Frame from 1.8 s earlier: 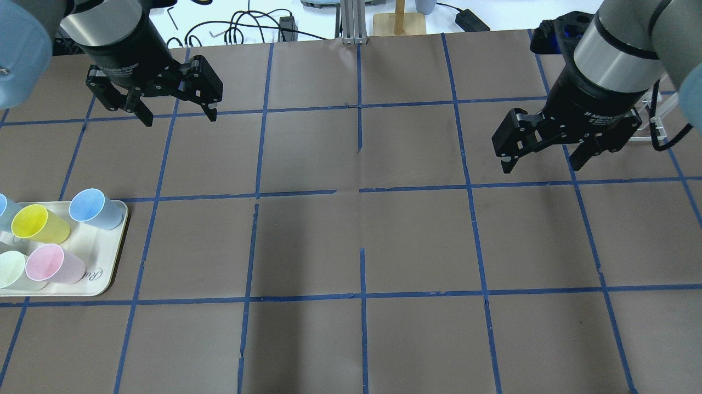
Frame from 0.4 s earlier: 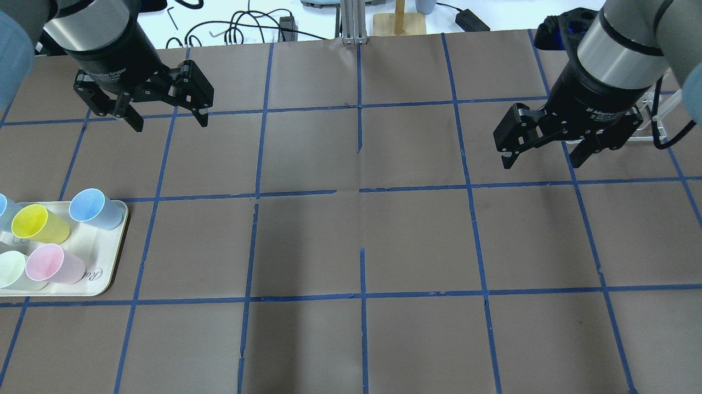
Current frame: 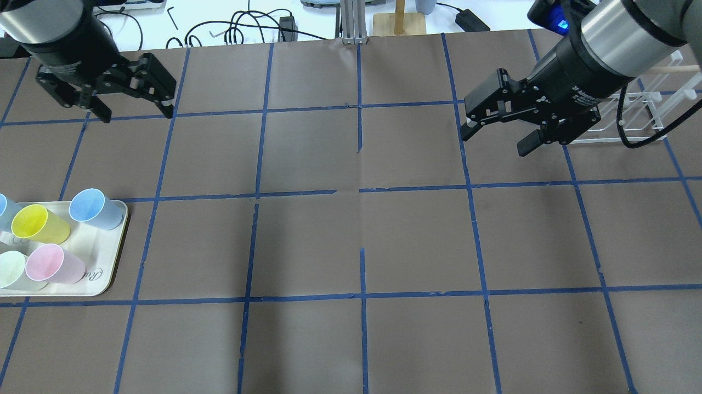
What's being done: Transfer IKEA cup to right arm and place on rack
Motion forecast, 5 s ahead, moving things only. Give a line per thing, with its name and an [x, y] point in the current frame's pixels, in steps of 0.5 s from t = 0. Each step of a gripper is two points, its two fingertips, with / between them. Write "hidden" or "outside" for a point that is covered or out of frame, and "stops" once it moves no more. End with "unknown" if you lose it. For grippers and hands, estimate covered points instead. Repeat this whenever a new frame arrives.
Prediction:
robot's left gripper: [115, 117]/[172, 113] [23, 130]/[74, 119] outside outside outside outside outside outside outside outside outside
robot's right gripper: [466, 138]/[519, 152] [432, 87]/[471, 122] [396, 36]/[415, 93] [373, 46]/[381, 106] [365, 31]/[369, 93] [367, 37]/[369, 96] [368, 37]/[368, 97] [367, 36]/[367, 97] [363, 35]/[364, 94] [355, 42]/[357, 101] [355, 43]/[357, 102]

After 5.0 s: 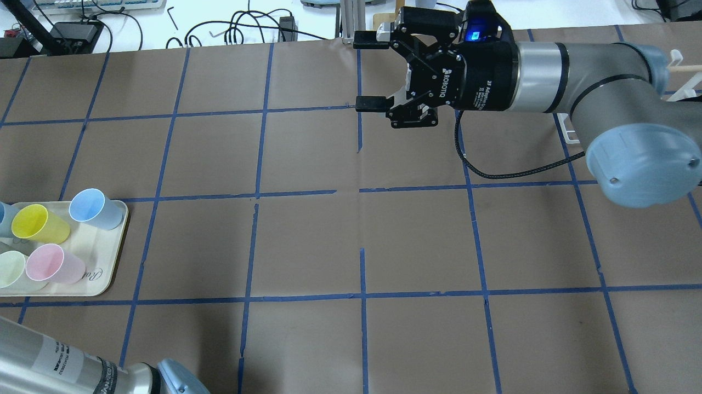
light blue cup: [1, 218] [0, 208] [1, 192] [26, 156] [87, 129] [182, 100] [283, 59] [337, 43] [357, 41] [362, 42] [366, 43]
robot's left gripper: outside outside outside outside [85, 147]/[85, 146] [176, 122]/[176, 120] [288, 79]/[288, 77] [337, 66]/[337, 64] [349, 70]/[349, 69] [353, 71]/[353, 69] [357, 69]/[357, 68]
robot's right gripper: [355, 43]/[357, 102] [355, 42]/[357, 101] [355, 41]/[357, 100] [358, 38]/[359, 97] [371, 31]/[370, 90] [396, 19]/[391, 79] [403, 16]/[397, 76] [404, 14]/[397, 75] [405, 8]/[396, 71] [404, 10]/[395, 73] [395, 11]/[387, 75]

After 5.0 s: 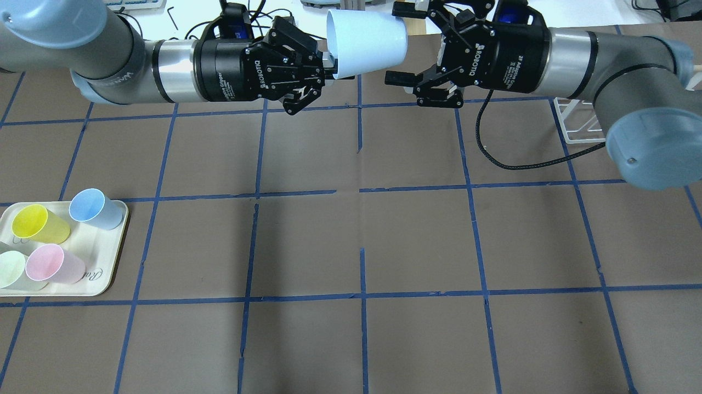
light blue cup: [366, 43] [366, 41] [366, 39] [367, 37] [372, 28] [393, 33] [432, 69] [499, 121] [576, 127] [601, 119] [618, 109]
robot's left gripper: [357, 69]/[357, 68] [358, 69]/[358, 67] [358, 61]/[358, 55] [352, 63]/[351, 38] [331, 70]/[326, 20] [272, 65]/[260, 11] [240, 62]/[226, 1] [230, 86]/[241, 46] [182, 124]/[216, 116] [155, 97]/[204, 93] [185, 93]/[239, 89]
robot's right gripper: [393, 12]/[386, 75] [382, 19]/[378, 67] [382, 17]/[378, 65] [384, 15]/[380, 64] [388, 5]/[382, 56] outside/[402, 47] [444, 41]/[449, 81] [495, 102]/[520, 124] [567, 118]/[605, 119] [595, 107]/[631, 100] [629, 101]/[664, 94]

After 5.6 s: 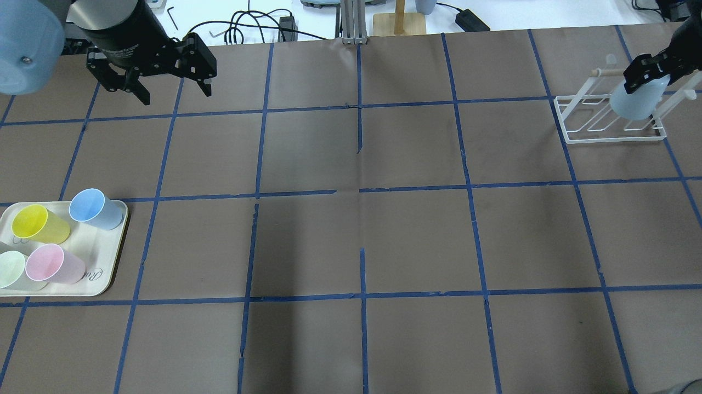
light blue cup: [638, 96] [636, 96] [633, 95] [627, 100] [622, 105] [617, 109] [613, 115] [614, 114] [614, 114] [614, 114] hidden
robot's left gripper: [155, 100]/[210, 92] [157, 112]/[212, 104] [158, 112]/[213, 105] [163, 113]/[217, 105] [161, 113]/[216, 105] [159, 113]/[214, 105] [154, 110]/[209, 102] [146, 120]/[203, 110] [144, 122]/[200, 108] [143, 122]/[199, 105] [127, 114]/[186, 110]
robot's right gripper: [631, 88]/[665, 81] [626, 89]/[659, 83] [624, 88]/[657, 81] [619, 93]/[650, 87] [613, 99]/[643, 94] [609, 103]/[638, 98] [604, 102]/[645, 95] [614, 92]/[659, 85] [627, 94]/[679, 90] [574, 114]/[634, 115] [523, 153]/[586, 152]

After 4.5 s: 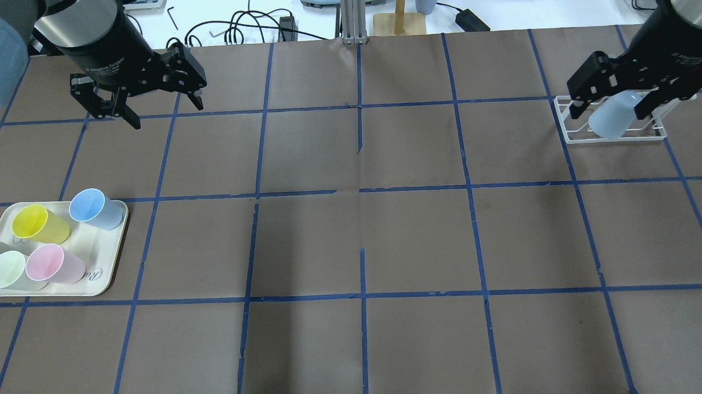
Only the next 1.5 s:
robot's left gripper: [143, 122]/[200, 105] [128, 114]/[187, 110] [137, 113]/[195, 108] [142, 115]/[199, 108]
robot's right gripper: [577, 114]/[637, 114] [524, 151]/[586, 150] [521, 185]/[585, 184] [523, 185]/[587, 184]

